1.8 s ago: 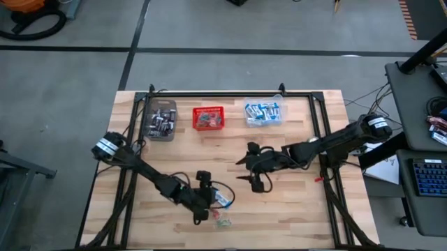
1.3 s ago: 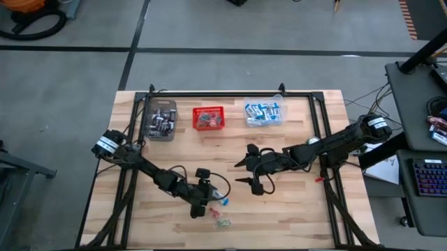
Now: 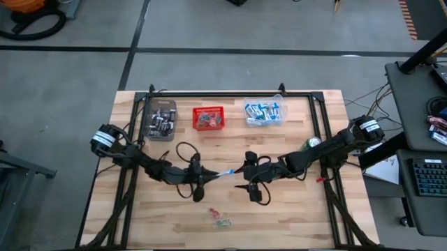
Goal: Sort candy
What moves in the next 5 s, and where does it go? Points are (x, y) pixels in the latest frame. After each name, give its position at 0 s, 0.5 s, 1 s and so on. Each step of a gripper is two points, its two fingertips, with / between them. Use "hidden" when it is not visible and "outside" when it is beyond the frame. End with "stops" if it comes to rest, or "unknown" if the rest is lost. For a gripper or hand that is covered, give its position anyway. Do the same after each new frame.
blue and white wrapped candy: (223, 174) (218, 172) (218, 174) (223, 173) (229, 165) (235, 157) (246, 132) (256, 108) stops
robot's left gripper: (219, 176)/(219, 176) (216, 174)/(216, 174) (215, 176)/(215, 176) (218, 177)/(218, 177) (219, 177)/(219, 178) (219, 174)/(218, 179) (217, 166)/(218, 174) (217, 172)/(218, 180) (215, 191)/(212, 203) (212, 200)/(208, 211) (212, 206)/(209, 216)
robot's right gripper: (235, 186)/(234, 173) (227, 180)/(228, 167) (225, 180)/(225, 166) (225, 178)/(225, 164) (223, 176)/(223, 169) (227, 167)/(227, 166) (258, 112)/(258, 112) (259, 106)/(264, 104) (253, 116)/(257, 112) (248, 131)/(252, 126) (247, 139)/(251, 134)

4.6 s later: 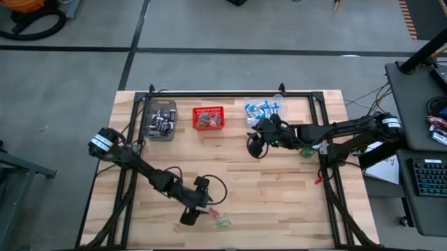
pink wrapped candy: (214, 213) (216, 212) (213, 204) (206, 173) (207, 131) (205, 123) stops
robot's left gripper: (212, 203)/(209, 213) (212, 207)/(209, 215) (208, 210)/(208, 210) (204, 173)/(204, 174) (204, 123)/(205, 124) (202, 121)/(205, 125) (213, 152)/(214, 159) (207, 186)/(207, 194) (219, 202)/(218, 211) (224, 215)/(222, 227) (219, 218)/(218, 227)
robot's right gripper: (248, 133)/(252, 128) (247, 140)/(250, 135) (247, 146)/(250, 140) (247, 148)/(250, 143) (246, 147)/(250, 142) (246, 148)/(250, 142) (246, 151)/(250, 145) (247, 156)/(250, 151) (248, 171)/(249, 165) (250, 182)/(251, 175) (250, 182)/(251, 175)

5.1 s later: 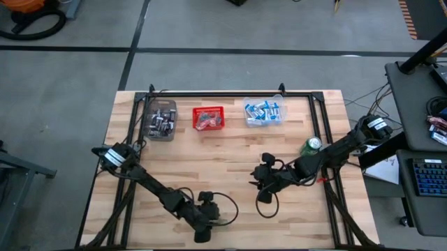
green wrapped candy: (221, 222) (220, 194) (220, 165) (216, 121) (214, 114) stops
robot's left gripper: (219, 218)/(218, 226) (218, 222)/(218, 223) (214, 179)/(214, 179) (213, 127)/(213, 127) (209, 113)/(210, 114) (211, 117)/(213, 121) (195, 144)/(195, 146) (167, 143)/(167, 143) (173, 156)/(173, 156) (177, 149)/(177, 149) (177, 149)/(177, 149)
robot's right gripper: (250, 182)/(251, 175) (250, 182)/(250, 175) (249, 179)/(250, 173) (248, 178)/(249, 171) (247, 177)/(249, 170) (247, 174)/(248, 167) (249, 164)/(250, 157) (263, 154)/(264, 147) (275, 151)/(276, 145) (286, 153)/(285, 146) (286, 150)/(286, 145)

